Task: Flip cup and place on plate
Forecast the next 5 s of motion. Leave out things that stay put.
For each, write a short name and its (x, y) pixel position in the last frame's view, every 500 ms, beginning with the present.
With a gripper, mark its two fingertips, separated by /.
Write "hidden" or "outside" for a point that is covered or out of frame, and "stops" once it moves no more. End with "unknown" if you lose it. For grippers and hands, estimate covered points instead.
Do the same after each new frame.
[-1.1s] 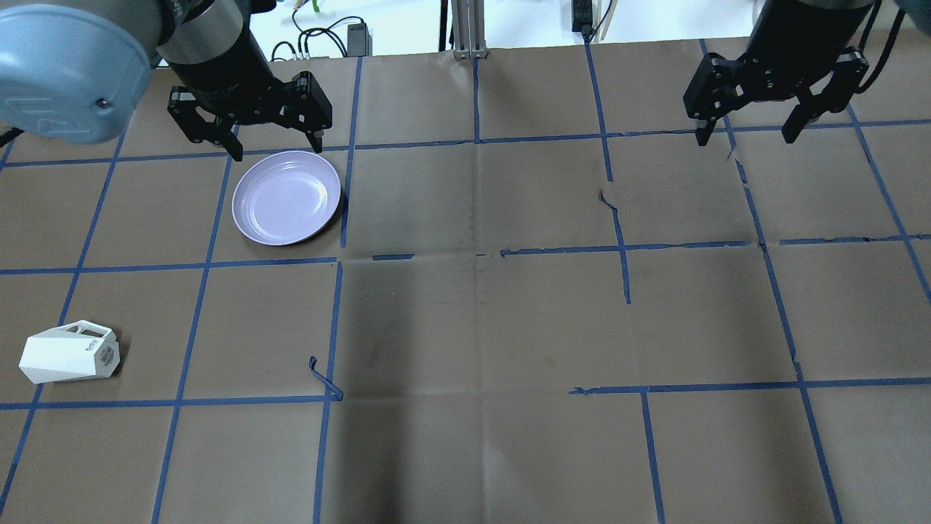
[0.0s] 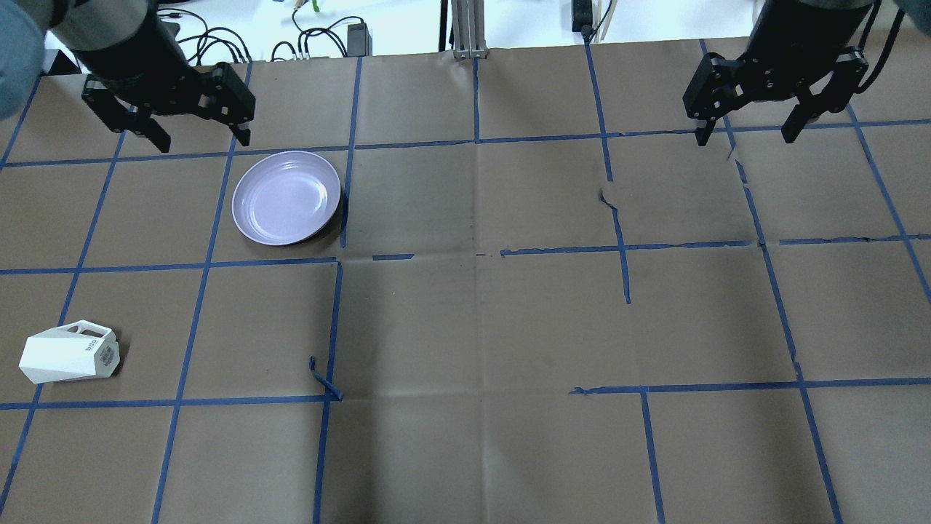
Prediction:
white faceted cup: (70, 352) (70, 352) (70, 352) (70, 352) (70, 352) (70, 352) (70, 352) (70, 352) (70, 352) (54, 336) (14, 295)
robot's left gripper: (171, 146)/(244, 140) outside/(44, 174) outside outside outside outside (28, 349)/(2, 339) (43, 349)/(10, 337) (41, 343)/(34, 340) (29, 332)/(27, 332) outside

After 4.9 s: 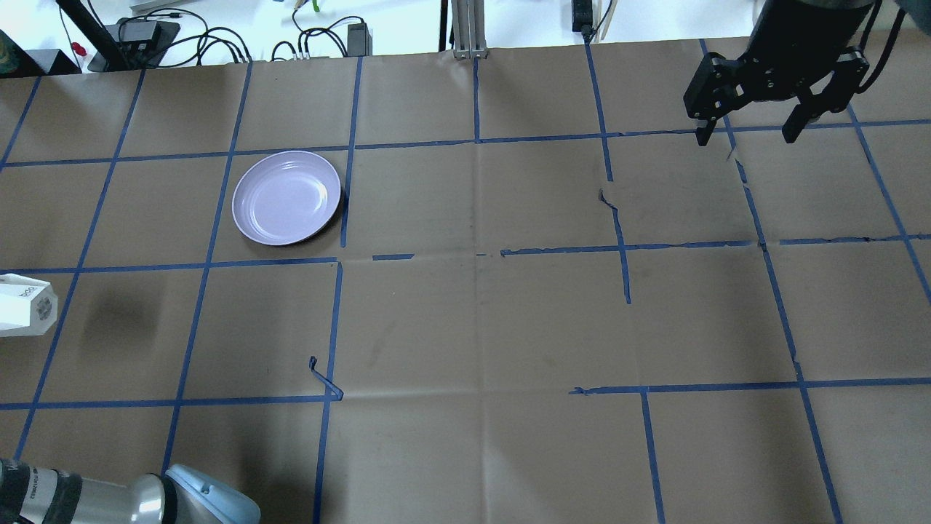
white faceted cup: (15, 306) (12, 248) (89, 176) (141, 143) (214, 143) (267, 160) (277, 188) (284, 189) stops
robot's left gripper: outside outside (64, 144)/(65, 143) (193, 94)/(195, 94) (255, 101)/(256, 101) (284, 145)/(286, 145) (291, 171)/(293, 172) (275, 164)/(299, 167) (233, 147)/(291, 151) (220, 170)/(290, 166) (231, 193)/(308, 188)

